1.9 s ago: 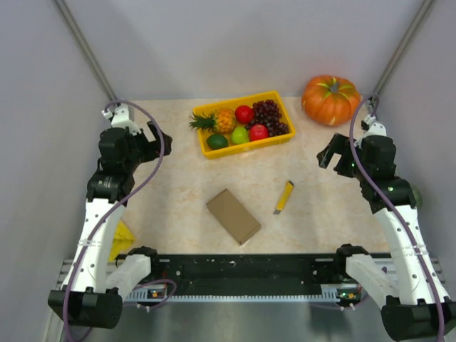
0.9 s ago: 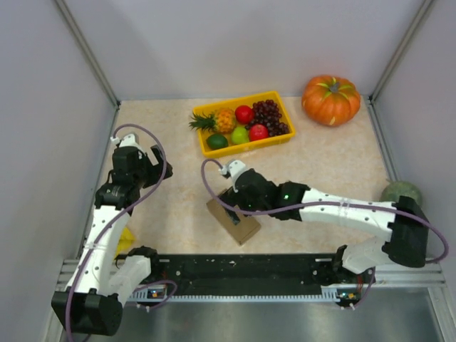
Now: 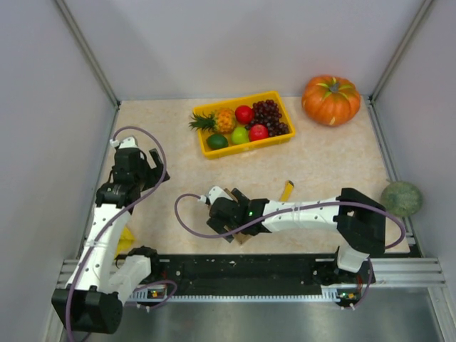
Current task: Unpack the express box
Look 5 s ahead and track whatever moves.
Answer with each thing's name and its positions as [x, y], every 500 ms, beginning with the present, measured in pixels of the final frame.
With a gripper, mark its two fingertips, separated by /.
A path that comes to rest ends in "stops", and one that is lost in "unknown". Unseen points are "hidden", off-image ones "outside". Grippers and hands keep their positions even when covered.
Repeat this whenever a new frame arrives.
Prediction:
brown cardboard box: [234, 217] [234, 214] [234, 209] [234, 205] [233, 204] [232, 203] [233, 203] [233, 203] [233, 205] [228, 206] [218, 203]
left gripper: [170, 178]/[154, 150] [175, 183]/[166, 158] [180, 195]/[189, 179] [191, 202]/[207, 191] [203, 198]/[218, 189] [215, 193]/[229, 186] [213, 188]/[230, 180] [189, 171]/[180, 150] [183, 172]/[166, 147] [181, 182]/[171, 160] [175, 199]/[187, 183]
right gripper: [229, 241]/[247, 203] [231, 234]/[248, 204] [235, 219]/[251, 205] [237, 209]/[253, 205] [236, 206]/[253, 204] [235, 202]/[252, 203] [240, 194]/[262, 195] [230, 205]/[246, 200] [227, 210]/[241, 204] [223, 208]/[238, 204] [214, 201]/[232, 200]

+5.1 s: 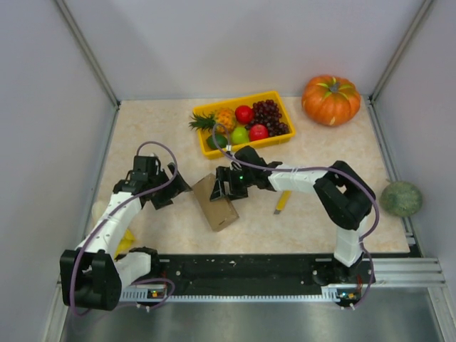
yellow utility knife: [284, 197] [284, 197] [284, 197] [284, 197] [283, 197] [271, 185] [251, 153] [250, 151] [246, 148] [241, 148] [241, 153]
left gripper: [173, 203]/[192, 189] [172, 200]/[192, 187] [175, 195]/[195, 184] [180, 191]/[199, 181] [184, 190]/[201, 180] [200, 182]/[214, 174] [243, 163]/[246, 160] [252, 160]/[255, 158] [249, 159]/[252, 156] [243, 160]/[247, 156] [241, 167]/[247, 162]
right gripper: [211, 199]/[230, 199] [239, 190]/[255, 190] [261, 186]/[279, 188] [277, 190]/[301, 193] [281, 190]/[290, 191] [269, 178]/[276, 179] [249, 142]/[252, 145] [247, 140]/[250, 143] [252, 136]/[264, 145] [255, 132]/[272, 148] [250, 133]/[256, 147]

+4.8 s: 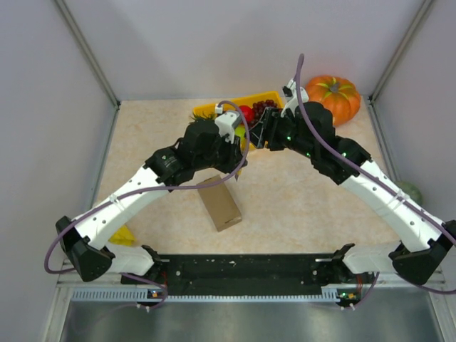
yellow utility knife: [242, 153] [241, 153] [242, 152] [245, 141] [248, 138] [250, 136] [252, 137] [257, 146] [260, 152] [261, 154] [261, 156]
left gripper: [242, 167]/[247, 162] [240, 167]/[246, 162] [241, 167]/[247, 162] [239, 150]/[243, 146] [241, 153]/[244, 149] [243, 155]/[245, 151] [243, 155]/[245, 151] [244, 162]/[246, 158] [244, 167]/[245, 163] [244, 169]/[246, 165] [244, 165]/[243, 156]
right gripper: [250, 133]/[256, 148] [249, 133]/[254, 146] [247, 135]/[252, 144] [249, 119]/[252, 122] [255, 115]/[258, 118] [259, 113]/[262, 116] [252, 124]/[277, 145] [251, 149]/[289, 168] [250, 155]/[266, 163] [248, 155]/[251, 159] [250, 156]/[252, 160]

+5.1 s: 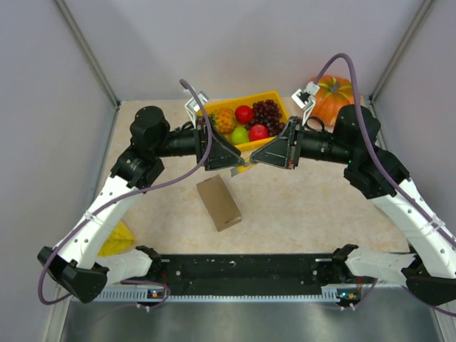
brown cardboard box: [219, 203] [219, 203] [220, 203] [228, 199] [232, 197] stops
yellow utility knife: [261, 157] [261, 169] [261, 170] [262, 174] hidden hidden hidden hidden hidden hidden hidden
left gripper: [244, 163]/[242, 152] [211, 176]/[217, 170] [204, 200]/[219, 194] [211, 197]/[229, 192] [216, 194]/[233, 190] [219, 194]/[233, 191] stops
right gripper: [250, 157]/[253, 160] [249, 169]/[252, 174] [249, 171]/[253, 176] [253, 174]/[256, 180] [251, 178]/[253, 184] [248, 180]/[250, 186] stops

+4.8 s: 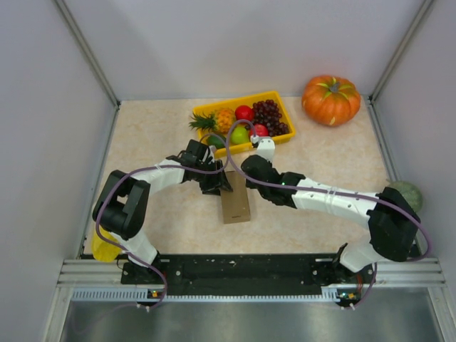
right gripper: [247, 180]/[249, 186] [246, 180]/[248, 186] [246, 181]/[248, 186] [245, 181]/[247, 187] [246, 182]/[248, 188] [247, 183]/[250, 189] [249, 187]/[251, 193] [250, 190]/[252, 196] [251, 195]/[253, 200] [254, 199]/[257, 205] [256, 203]/[259, 209]

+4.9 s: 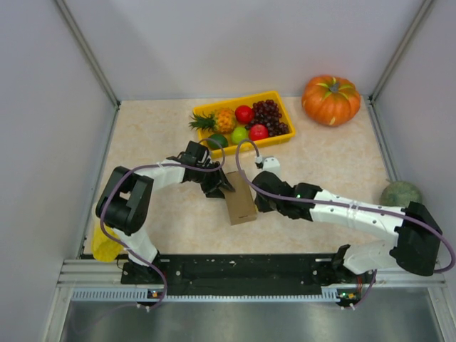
yellow utility knife: [262, 202] hidden hidden hidden [256, 186] [259, 171] [254, 158] [246, 157] [246, 159] [263, 168] [274, 190]
left gripper: [224, 197]/[236, 191] [224, 197]/[236, 191] [223, 199]/[233, 191] [223, 199]/[233, 191] [224, 198]/[235, 192] [220, 194]/[232, 189] [223, 208]/[226, 199] [231, 226]/[226, 212] [236, 227]/[231, 212] [221, 214]/[220, 207] [216, 192]/[221, 188]
right gripper: [256, 202]/[259, 208] [255, 206]/[258, 212] [252, 207]/[255, 213] [251, 207]/[254, 213] [249, 195]/[253, 200] [253, 171]/[257, 176] [249, 158]/[253, 162] [242, 157]/[246, 161] [242, 158]/[247, 162] [259, 168]/[264, 172] [270, 189]/[274, 193]

